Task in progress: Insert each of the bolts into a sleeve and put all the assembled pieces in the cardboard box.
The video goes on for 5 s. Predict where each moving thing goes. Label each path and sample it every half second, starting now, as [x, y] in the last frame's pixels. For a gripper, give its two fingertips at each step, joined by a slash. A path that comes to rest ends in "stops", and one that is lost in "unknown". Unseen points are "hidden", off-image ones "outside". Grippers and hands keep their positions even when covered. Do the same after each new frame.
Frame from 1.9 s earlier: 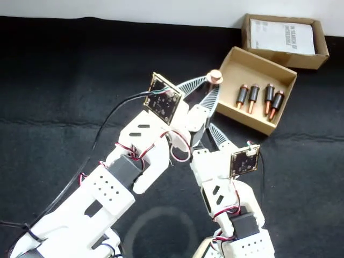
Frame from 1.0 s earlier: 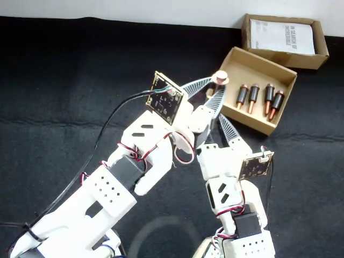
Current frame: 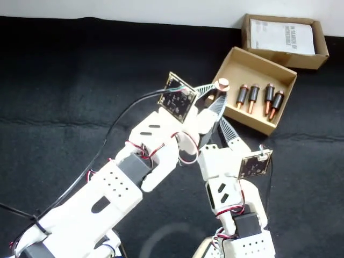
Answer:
copper bolt: [220, 89] [212, 107] [212, 118] [224, 119] [236, 121] [265, 105] [283, 71] hidden hidden hidden hidden
black sleeve: hidden hidden [211, 124] [223, 125] [236, 126] [264, 110] hidden hidden hidden hidden hidden
copper bolt in black sleeve: [242, 96] [242, 96] [242, 96] [242, 96] [242, 96] [242, 96] [242, 96] [235, 98] [226, 100] [222, 102] [221, 102]
copper bolt in black sleeve: [253, 97] [253, 97] [253, 97] [253, 97] [253, 97] [253, 97] [253, 97] [246, 99] [238, 100] [234, 102] [233, 103]
left gripper: [216, 85]/[226, 92] [201, 102]/[222, 118] [179, 114]/[203, 131] [145, 117]/[160, 127] [112, 121]/[117, 123] [97, 122]/[100, 123] [97, 137]/[101, 137] [98, 141]/[101, 141] stops
right gripper: [207, 116]/[219, 113] [202, 115]/[216, 114] [203, 115]/[219, 115] [215, 116]/[231, 116] [228, 117]/[244, 118] [255, 103]/[272, 107] [274, 72]/[289, 75] [264, 76]/[278, 78] [248, 88]/[262, 90] [250, 81]/[264, 83] [263, 61]/[278, 64]

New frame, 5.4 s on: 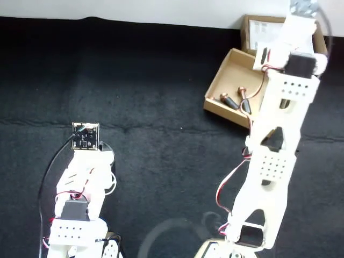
left gripper: [98, 141]/[102, 142] [98, 141]/[102, 142] [98, 144]/[102, 144] [97, 157]/[101, 157] [96, 169]/[100, 170] [96, 179]/[100, 179] [96, 184]/[100, 185] stops
right gripper: [274, 46]/[290, 48] [297, 30]/[312, 33] [309, 32]/[323, 34] [280, 99]/[291, 100] [253, 153]/[261, 154] [236, 164]/[242, 164] [231, 187]/[236, 187] [230, 191]/[235, 191] [230, 182]/[234, 182] [230, 173]/[234, 173] [230, 173]/[234, 173]

